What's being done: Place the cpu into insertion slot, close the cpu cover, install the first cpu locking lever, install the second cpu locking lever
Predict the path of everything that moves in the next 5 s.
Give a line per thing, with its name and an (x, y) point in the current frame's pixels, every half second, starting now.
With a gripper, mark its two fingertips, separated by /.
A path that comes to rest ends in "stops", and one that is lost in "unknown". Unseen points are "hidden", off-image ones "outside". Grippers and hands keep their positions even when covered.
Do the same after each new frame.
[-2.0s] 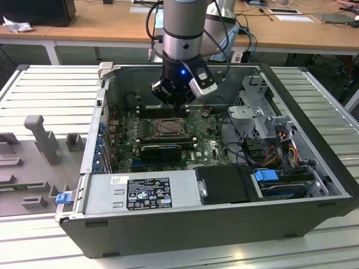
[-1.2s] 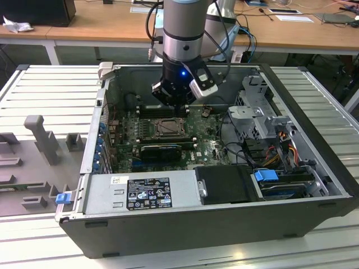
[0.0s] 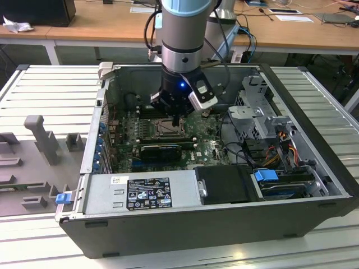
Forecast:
gripper: (176, 125)/(175, 125) (173, 127)/(173, 127) (173, 128)/(173, 128) (172, 129)/(172, 129) (171, 129)/(171, 129) (169, 130)/(169, 130) (167, 132)/(167, 132) (166, 132)/(166, 132) stops

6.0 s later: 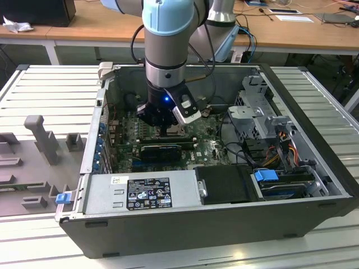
gripper: (163, 134)/(163, 134) (163, 135)/(163, 135) (163, 135)/(163, 135) (163, 135)/(163, 135) (162, 136)/(162, 136) (160, 137)/(160, 137) (159, 137)/(158, 137) (157, 137)/(157, 137) stops

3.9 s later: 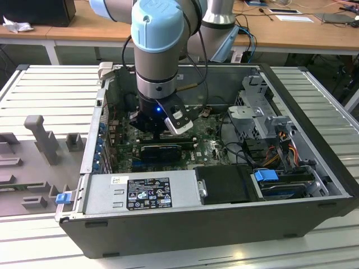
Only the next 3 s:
gripper: (157, 139)/(157, 139) (155, 138)/(155, 138) (155, 138)/(155, 138) (155, 138)/(154, 138) (153, 138)/(153, 138) (153, 135)/(153, 135) (153, 132)/(153, 132)

